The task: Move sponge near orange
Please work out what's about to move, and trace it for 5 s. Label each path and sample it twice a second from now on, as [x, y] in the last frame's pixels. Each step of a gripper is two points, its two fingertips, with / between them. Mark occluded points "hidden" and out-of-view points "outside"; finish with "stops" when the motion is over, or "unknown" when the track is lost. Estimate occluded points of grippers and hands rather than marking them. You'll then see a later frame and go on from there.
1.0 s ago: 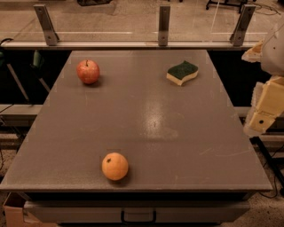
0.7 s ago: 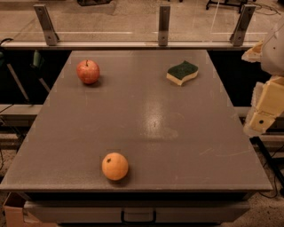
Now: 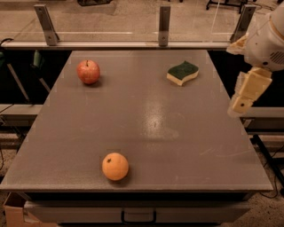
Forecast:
green and yellow sponge: [182, 73] [182, 73] [182, 73] [182, 73] [182, 73] [182, 72] [182, 63] [185, 52] [170, 56] [150, 68] [129, 79]
robot gripper with yellow fingers: [233, 113]/[228, 50] [218, 101]/[218, 45] [202, 93]/[208, 46] [185, 88]/[196, 51] [178, 84]/[190, 56] [177, 81]/[186, 61] [178, 72]/[186, 54] [182, 62]/[190, 43] [168, 67]/[174, 47] [148, 79]/[153, 57] [128, 91]/[131, 67]

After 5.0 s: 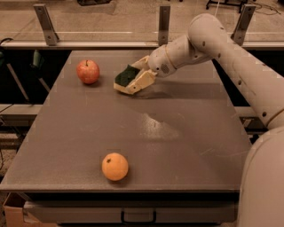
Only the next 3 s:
green and yellow sponge: [129, 79] [119, 80] [112, 81] [109, 81] stops
robot gripper with yellow fingers: [128, 91]/[131, 67] [118, 92]/[120, 68] [111, 93]/[114, 69] [108, 93]/[110, 69] [109, 94]/[112, 64] [123, 82]/[132, 42] [152, 55]/[162, 12]

